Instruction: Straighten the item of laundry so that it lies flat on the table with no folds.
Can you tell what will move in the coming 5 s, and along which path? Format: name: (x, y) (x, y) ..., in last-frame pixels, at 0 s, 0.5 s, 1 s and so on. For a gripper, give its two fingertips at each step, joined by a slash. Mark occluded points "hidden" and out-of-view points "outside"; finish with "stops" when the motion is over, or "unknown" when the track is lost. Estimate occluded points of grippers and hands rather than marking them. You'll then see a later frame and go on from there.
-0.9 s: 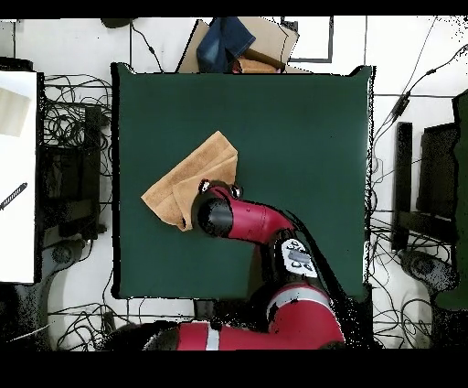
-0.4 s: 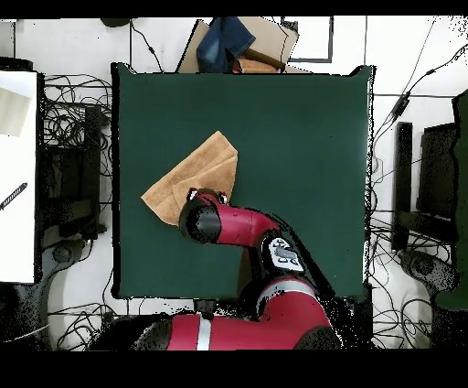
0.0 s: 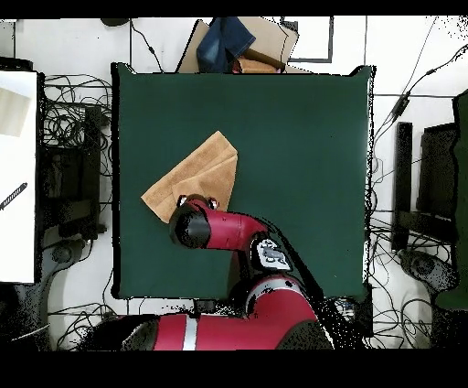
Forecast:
robot gripper: (197, 201)/(203, 202) (192, 204)/(198, 205) (184, 204)/(199, 206) (181, 204)/(197, 206) (177, 200)/(193, 202) (172, 197)/(188, 198) (173, 195)/(189, 197) (172, 193)/(188, 195) (172, 193)/(188, 195) (174, 190)/(184, 191) (181, 187)/(186, 189)

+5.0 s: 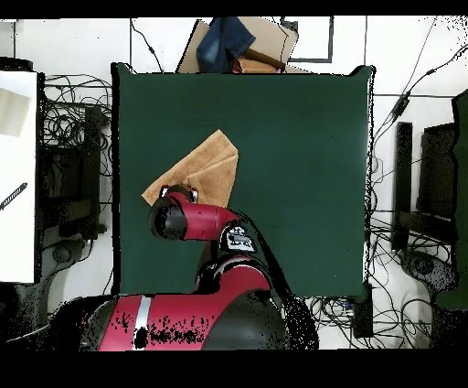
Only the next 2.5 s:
orange towel: (196, 182) (196, 182) (197, 182) (205, 182) (212, 195) (216, 203)
robot gripper: (181, 187)/(186, 189) (181, 187)/(186, 188) (184, 187)/(189, 188) (235, 182)/(241, 182) (254, 197)/(258, 198) (265, 206)/(269, 207)

